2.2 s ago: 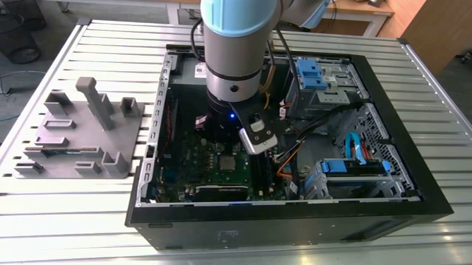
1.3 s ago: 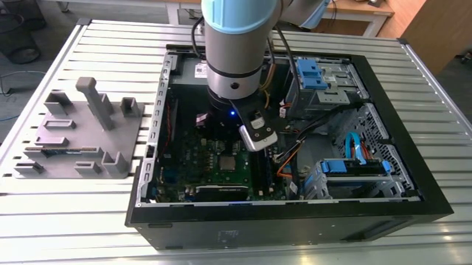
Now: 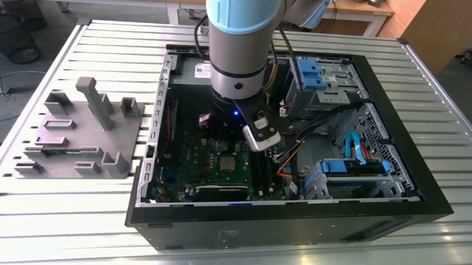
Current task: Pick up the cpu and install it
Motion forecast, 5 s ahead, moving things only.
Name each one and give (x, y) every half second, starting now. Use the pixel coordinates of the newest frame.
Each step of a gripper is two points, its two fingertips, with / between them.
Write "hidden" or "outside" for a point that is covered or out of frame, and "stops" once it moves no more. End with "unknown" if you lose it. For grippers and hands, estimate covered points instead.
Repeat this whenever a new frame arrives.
gripper: (237, 158)/(237, 158) (238, 158)/(238, 158) (238, 158)/(238, 158) (238, 157)/(238, 157) (238, 157)/(238, 157) (238, 157)/(238, 157) (242, 157)/(242, 157) (245, 157)/(245, 157) (246, 155)/(246, 155) (246, 153)/(246, 153) (247, 151)/(246, 151)

